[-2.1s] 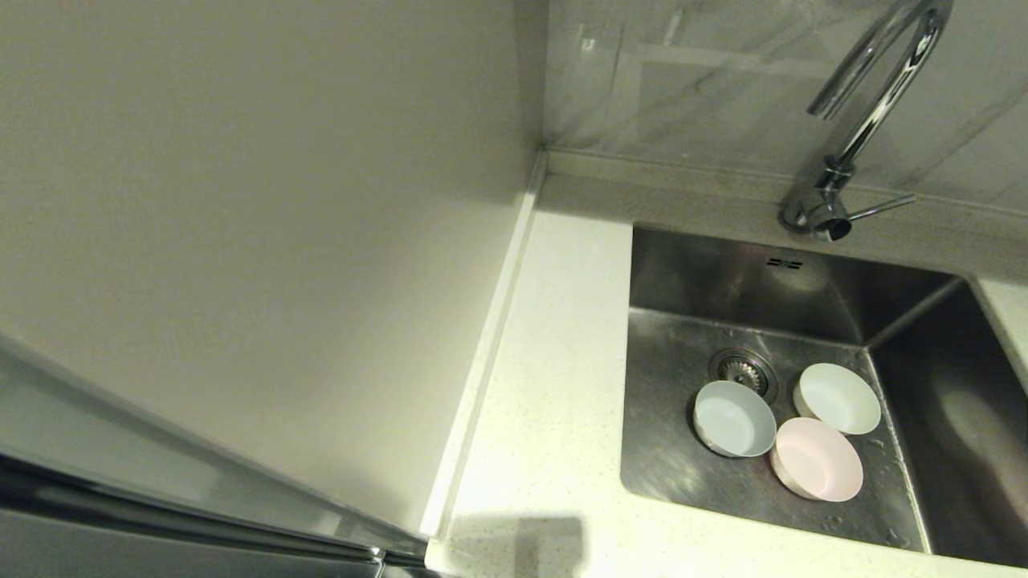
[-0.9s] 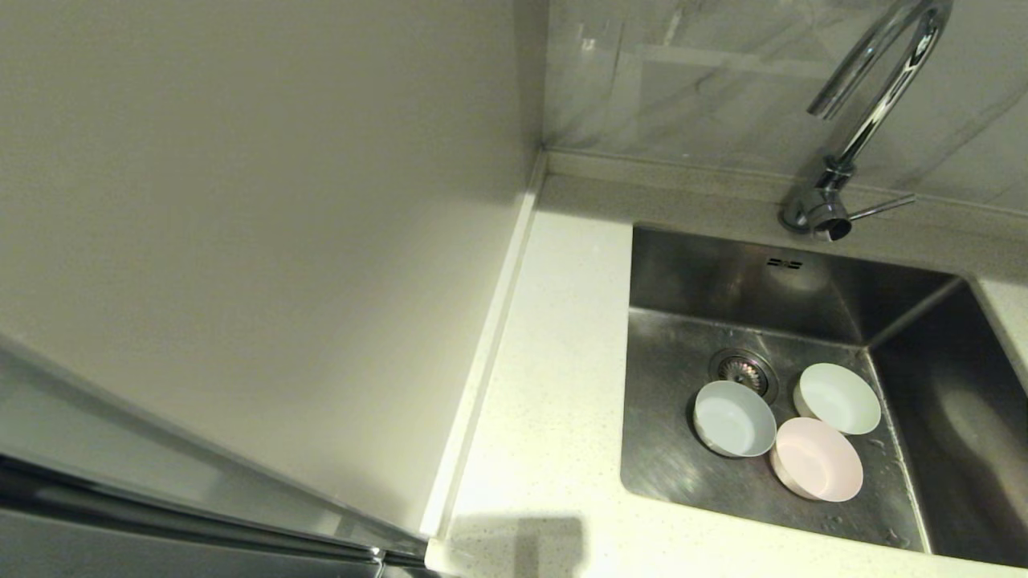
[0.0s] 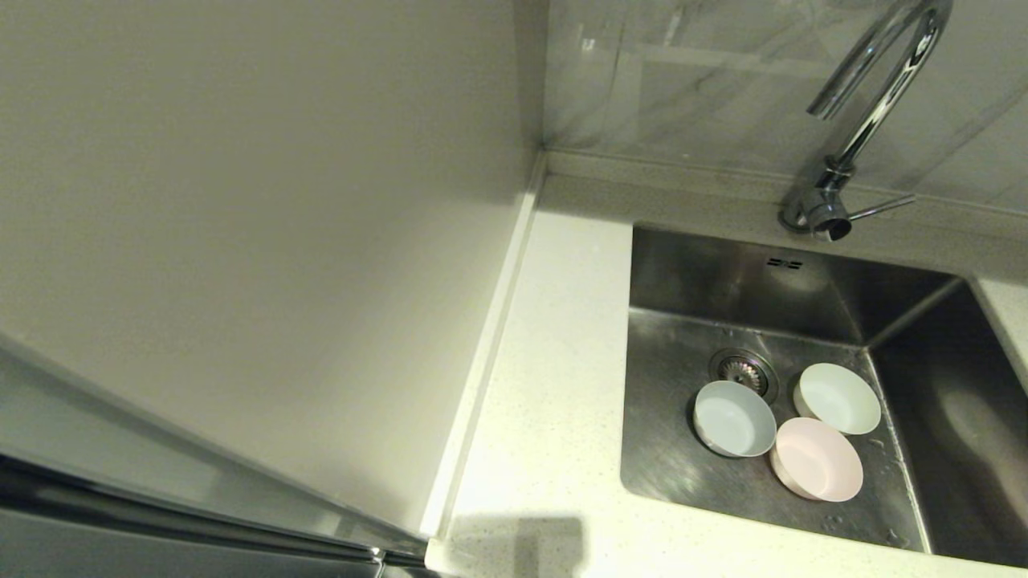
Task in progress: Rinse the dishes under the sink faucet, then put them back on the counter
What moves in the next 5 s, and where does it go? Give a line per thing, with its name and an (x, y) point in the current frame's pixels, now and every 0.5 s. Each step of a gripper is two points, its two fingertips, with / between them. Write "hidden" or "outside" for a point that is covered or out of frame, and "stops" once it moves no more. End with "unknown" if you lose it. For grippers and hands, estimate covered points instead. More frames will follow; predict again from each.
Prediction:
robot's right gripper: outside outside outside outside outside outside outside outside (889, 306)/(942, 305) (801, 361)/(862, 359) (779, 379)/(841, 381)

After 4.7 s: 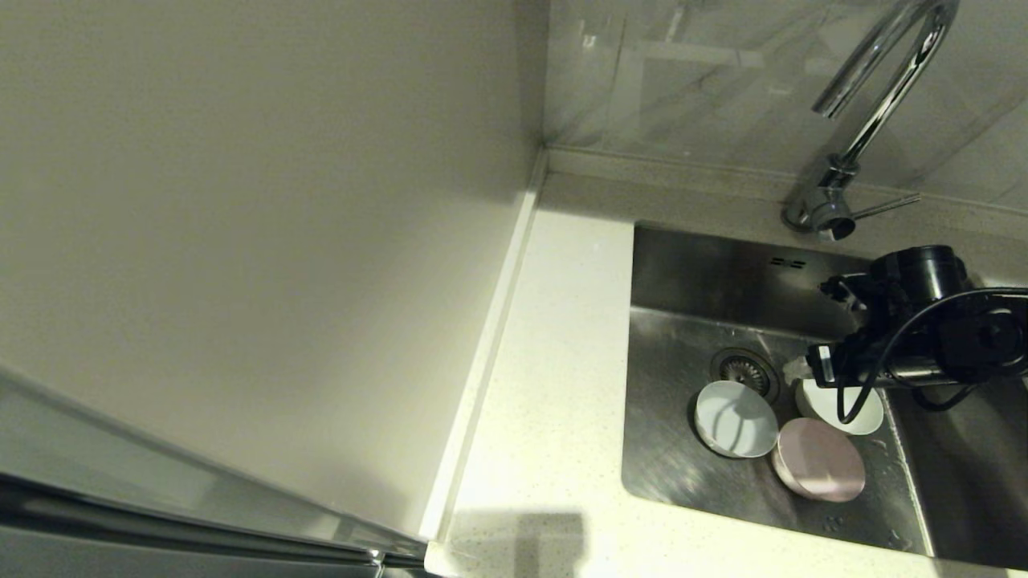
pale green bowl: (837, 400) (837, 400) (837, 400) (837, 400) (837, 400) (844, 401) (855, 392) (863, 384) (851, 414) (873, 385) (911, 350)
robot's right gripper: (792, 374)/(853, 370) (779, 383)/(843, 390) (771, 385)/(834, 402) (777, 373)/(838, 391) (784, 373)/(845, 392) (795, 380)/(829, 390) (816, 376)/(818, 377) (824, 360)/(827, 361) (820, 372)/(821, 374) (855, 321)/(854, 324) (881, 294)/(881, 298)

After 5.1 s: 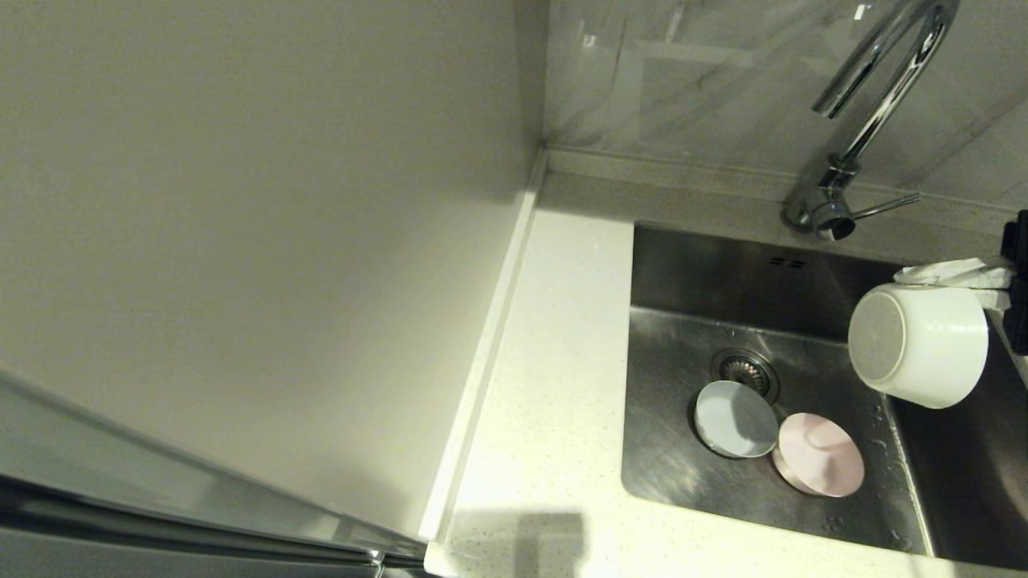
pale green bowl: (917, 345) (1017, 315) (1019, 331) (1018, 326) (1020, 317) (1024, 307) (1025, 305) hidden (1025, 305) hidden hidden
robot's right gripper: (889, 292)/(889, 295) (1003, 310)/(1006, 311) outside outside (1012, 299)/outside outside (898, 311)/(986, 321) (811, 353)/(882, 358) (764, 397)/(824, 387) (754, 407)/(812, 394) (738, 405)/(786, 383)

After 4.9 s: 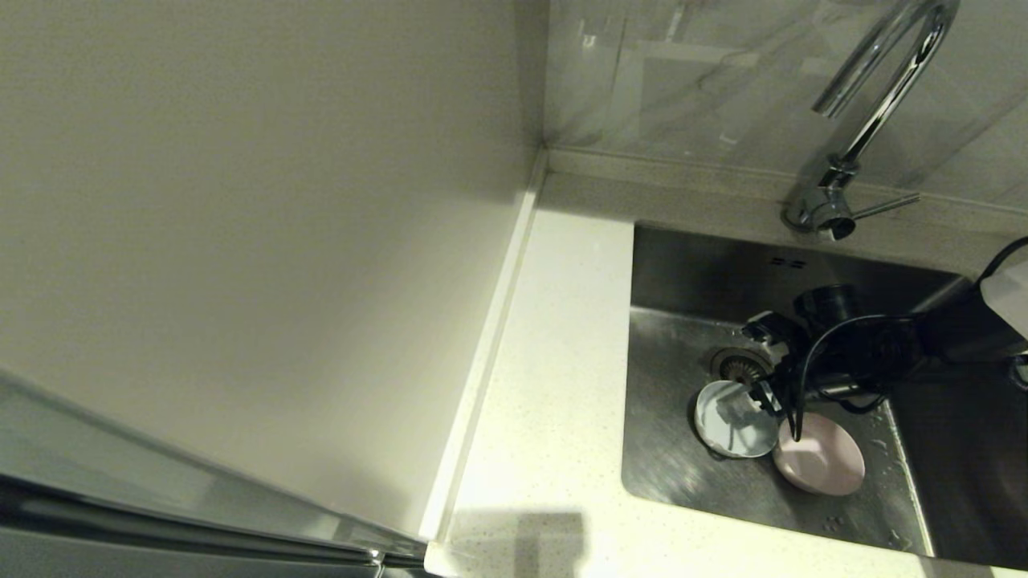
light blue bowl: (734, 419) (734, 419) (734, 416) (736, 409) (739, 414) (740, 415) (739, 415) (739, 414) (741, 412) (752, 400) (779, 366)
pink bowl: (819, 454) (819, 454) (819, 454) (818, 452) (821, 454) (822, 453) (821, 451) (821, 450) (826, 452) (844, 458) (845, 458)
robot's right gripper: (740, 407)/(788, 385) (730, 402)/(775, 381) (729, 401)/(774, 380) (738, 378)/(786, 356) (736, 381)/(781, 358) (753, 394)/(799, 372) (759, 415)/(801, 391) (751, 414)/(791, 391) (757, 412)/(779, 398) (769, 392)/(770, 392) (809, 358)/(810, 357)

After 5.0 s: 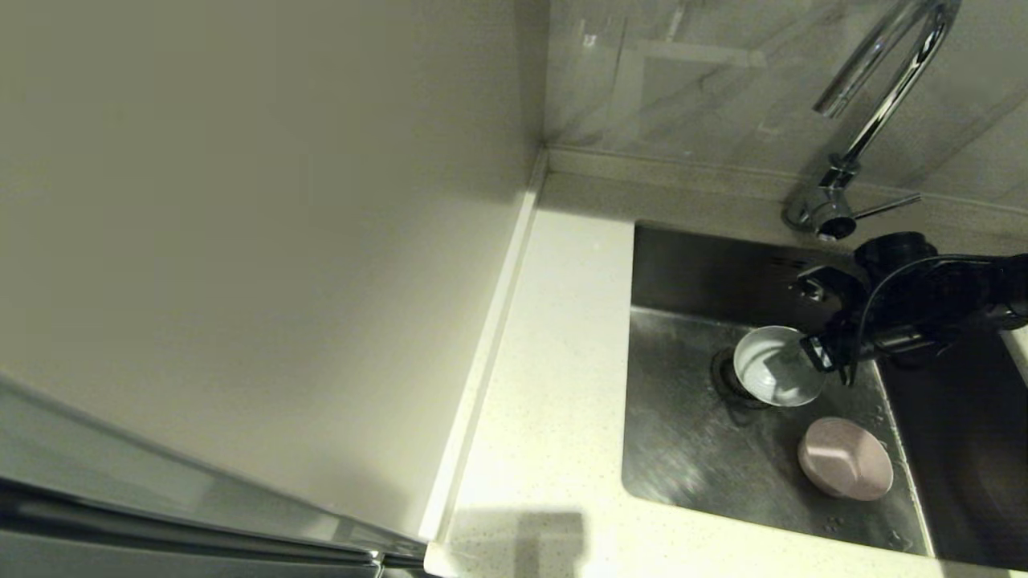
light blue bowl: (779, 366) (919, 317) (1016, 242) (1026, 212) hidden hidden hidden hidden hidden hidden hidden
robot's right gripper: (809, 358)/(810, 357) (973, 307)/(976, 307) outside outside outside outside outside outside outside outside (989, 392)/outside

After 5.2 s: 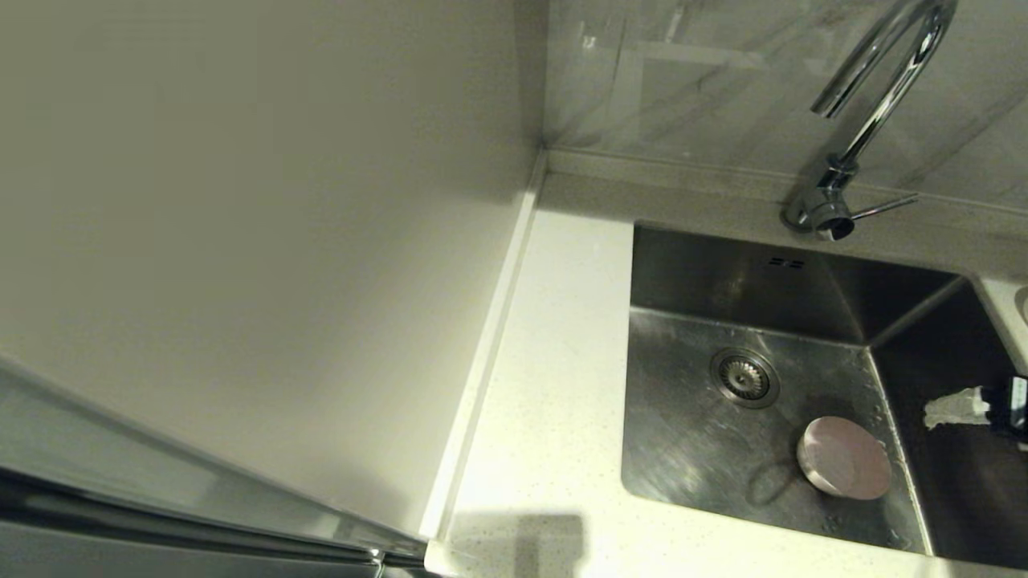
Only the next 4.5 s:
pink bowl: (845, 458) (845, 458) (845, 458) (845, 458) (845, 458) (851, 455) (861, 445) (865, 418) (948, 377) (1025, 360)
robot's right gripper: (934, 416)/outside (880, 419)/(968, 437) (820, 433)/(901, 447) (786, 428)/(859, 442) (784, 440)/(855, 456) (798, 442)/(836, 451) (815, 437)/(817, 437) (813, 406)/(815, 407) (891, 350)/(893, 350) outside

